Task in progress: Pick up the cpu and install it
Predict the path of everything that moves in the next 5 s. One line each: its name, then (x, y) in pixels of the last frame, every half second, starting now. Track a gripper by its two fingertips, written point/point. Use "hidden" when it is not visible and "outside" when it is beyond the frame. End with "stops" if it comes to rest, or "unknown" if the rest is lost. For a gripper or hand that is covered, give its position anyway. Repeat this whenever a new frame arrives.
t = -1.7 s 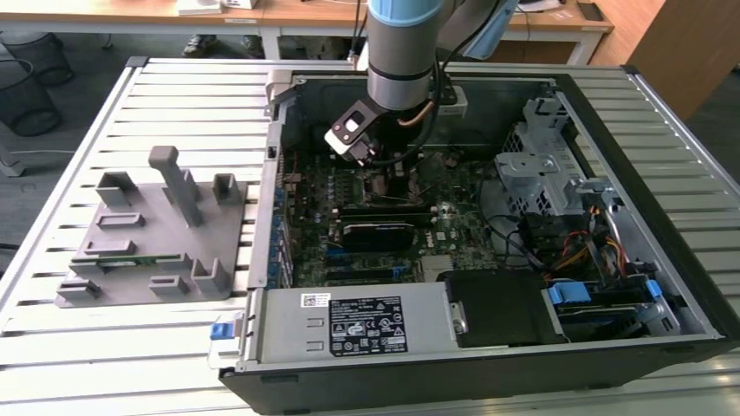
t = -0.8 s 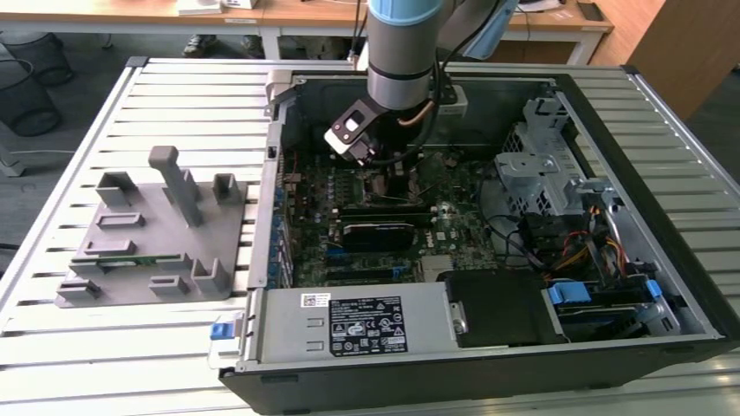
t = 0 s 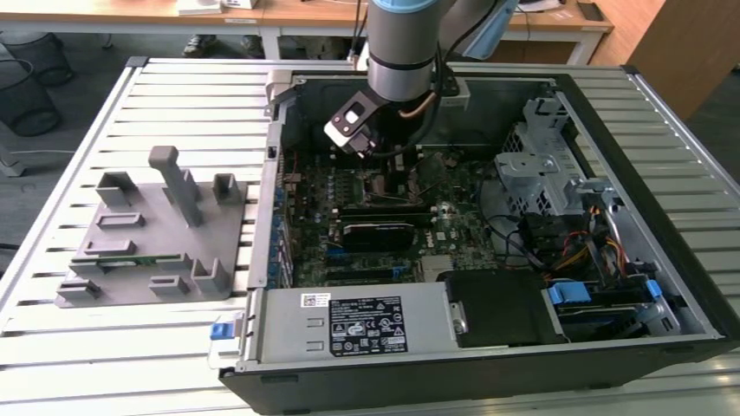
gripper: (390, 197)/(387, 179) (390, 191)/(388, 182) (389, 185)/(389, 184) (389, 183)/(389, 183) stops

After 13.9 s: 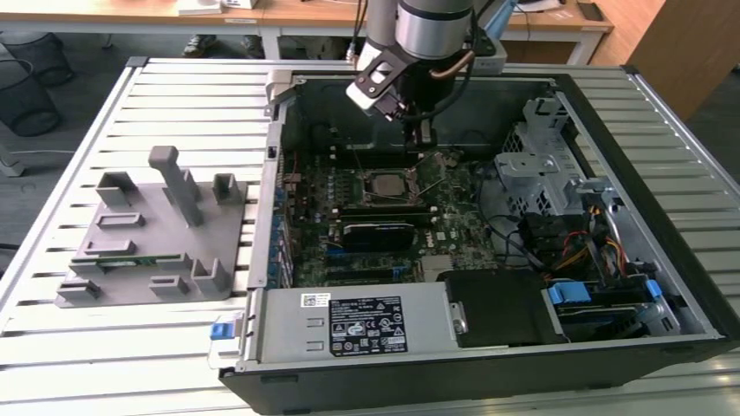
gripper: (409, 165)/(409, 165) (410, 162)/(410, 162) (410, 161)/(410, 161) (411, 161)/(411, 161) (412, 161)/(412, 161) (416, 161)/(416, 160) (419, 161)/(419, 160) (423, 161)/(423, 160) (427, 161)/(427, 160) (434, 160)/(434, 160) (437, 160)/(437, 160)

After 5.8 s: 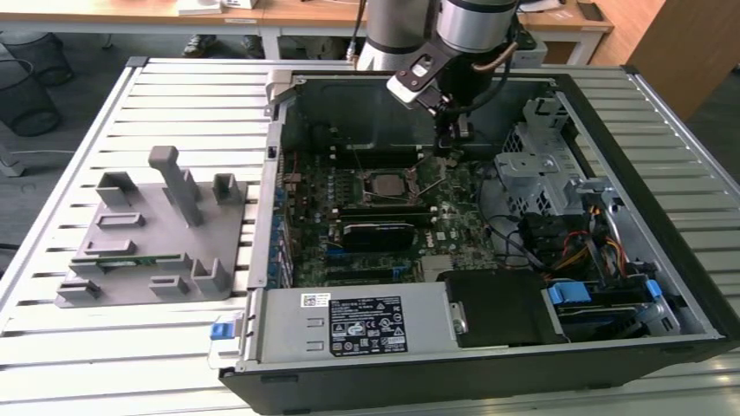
gripper: (440, 160)/(440, 160) (443, 160)/(443, 160) (447, 160)/(447, 160) (448, 161)/(448, 160) (450, 161)/(450, 160) (454, 160)/(454, 160) (455, 162)/(455, 162) (455, 167)/(455, 166) (454, 170)/(454, 170) (452, 171)/(452, 171) (448, 171)/(448, 171)

